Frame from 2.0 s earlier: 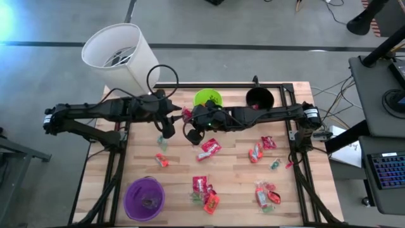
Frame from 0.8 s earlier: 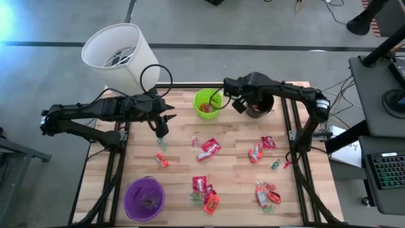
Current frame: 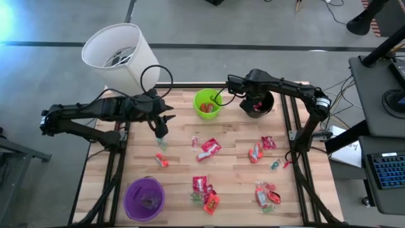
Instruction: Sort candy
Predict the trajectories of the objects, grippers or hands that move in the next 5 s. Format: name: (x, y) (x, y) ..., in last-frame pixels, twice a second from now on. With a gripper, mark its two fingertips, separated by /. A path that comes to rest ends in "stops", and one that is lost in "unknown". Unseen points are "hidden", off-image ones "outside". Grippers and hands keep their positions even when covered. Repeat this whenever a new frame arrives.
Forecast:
robot's right gripper: (259, 97)/(261, 94) (254, 105)/(258, 102) (248, 120)/(251, 116) (246, 136)/(250, 133) (249, 152)/(253, 149) (256, 168)/(260, 165) (259, 188)/(263, 186) (258, 203)/(262, 200) (263, 204)/(267, 201) (262, 200)/(266, 198) (263, 196)/(264, 196)

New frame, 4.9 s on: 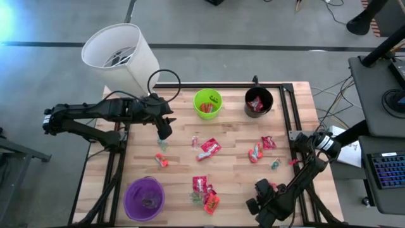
orange and white wrapped candy: hidden hidden hidden hidden hidden hidden hidden (206, 112) (207, 100) (208, 96) (208, 103)
robot's left gripper: (174, 113)/(176, 118) (173, 113)/(175, 119) (168, 116)/(171, 121) (167, 120)/(170, 125) (167, 119)/(169, 124) (166, 112)/(168, 117) (162, 105)/(165, 110) (157, 98)/(160, 103) (158, 89)/(162, 93) (154, 84)/(159, 88) (156, 85)/(160, 89)
robot's right gripper: (263, 196)/(264, 196) (258, 201)/(258, 200) (251, 196)/(251, 195) (237, 177)/(237, 177) (227, 148)/(228, 148) (220, 132)/(220, 132) (218, 124)/(219, 123) (211, 120)/(212, 120) (210, 100)/(210, 100) (213, 95)/(213, 94) (211, 95)/(214, 92)

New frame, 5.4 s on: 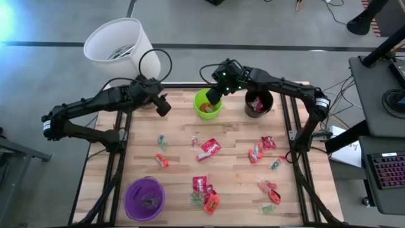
red and white wrapped candy: (204, 156) (204, 156) (204, 156) (204, 156) (204, 156) (204, 156) (204, 156) (205, 156) (204, 149) (203, 131) (203, 115)
robot's left gripper: (162, 88)/(167, 94) (178, 105)/(180, 112) (188, 127)/(189, 133) (196, 138)/(198, 144) (201, 147)/(203, 153) (201, 155)/(203, 161) (201, 155)/(202, 161) (199, 159)/(200, 160) (201, 155)/(201, 156) (202, 136)/(202, 136) (200, 117)/(200, 118)
robot's right gripper: (208, 93)/(212, 90) (207, 98)/(210, 94) (213, 92)/(217, 88) (219, 95)/(222, 90) (222, 96)/(225, 90) (224, 96)/(227, 90) (225, 95)/(228, 89) (225, 94)/(228, 89) (227, 95)/(230, 90) (234, 99)/(238, 94) (238, 102)/(241, 97)

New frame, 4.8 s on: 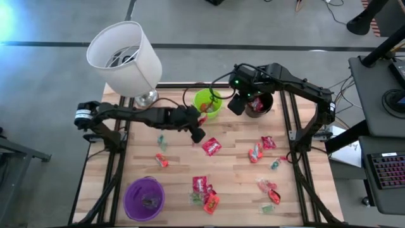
red and white wrapped candy: (202, 120) (205, 106) (208, 99) (209, 97) (208, 94) (209, 96) (211, 101) stops
robot's left gripper: (200, 123)/(200, 123) (201, 109)/(202, 109) (208, 100)/(208, 101) (207, 98)/(207, 99) (206, 98)/(207, 98) (206, 96)/(208, 99) (206, 91)/(208, 95) (202, 100)/(203, 104) (196, 92)/(196, 97) (192, 91)/(193, 96) (189, 90)/(190, 95)
robot's right gripper: (236, 100)/(240, 96) (239, 106)/(243, 102) (241, 109)/(245, 105) (239, 108)/(243, 105) (239, 108)/(243, 105) (239, 112)/(243, 108) (243, 125)/(247, 121) (251, 139)/(255, 136) (245, 156)/(249, 153) (245, 155)/(250, 153) (246, 151)/(251, 148)

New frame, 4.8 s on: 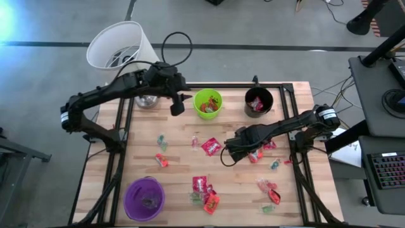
orange and white wrapped candy: (252, 156) (252, 156) (252, 156) hidden hidden hidden hidden (212, 96) (207, 100) (204, 106) (204, 106)
robot's left gripper: (191, 91)/(192, 96) (188, 90)/(189, 95) (188, 90)/(189, 96) (188, 90)/(189, 96) (188, 91)/(188, 96) (183, 89)/(184, 94) (182, 89)/(183, 94) (182, 89)/(183, 94) (182, 89)/(183, 94) (179, 97)/(180, 103) (180, 119)/(179, 125)
robot's right gripper: (245, 151)/(250, 148) (247, 157)/(253, 155) (247, 159)/(253, 156) (246, 160)/(252, 157) (248, 159)/(249, 159) (235, 153)/(235, 153) (218, 124)/(219, 124) (211, 98)/(211, 98) (207, 94)/(210, 91) (214, 97)/(217, 95) (215, 103)/(218, 100)

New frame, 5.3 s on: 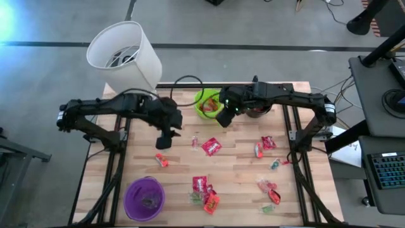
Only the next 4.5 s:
robot's left gripper: (181, 131)/(180, 136) (192, 145)/(191, 151) (193, 160)/(192, 165) (189, 177)/(188, 182) (191, 181)/(191, 186) (194, 188)/(193, 194) (195, 191)/(194, 196) (195, 192)/(195, 197) (194, 195)/(194, 196) (189, 186)/(189, 186)
robot's right gripper: (225, 113)/(228, 109) (232, 130)/(235, 126) (233, 139)/(236, 134) (235, 146)/(238, 141) (236, 148)/(239, 143) (247, 144)/(250, 139) stops

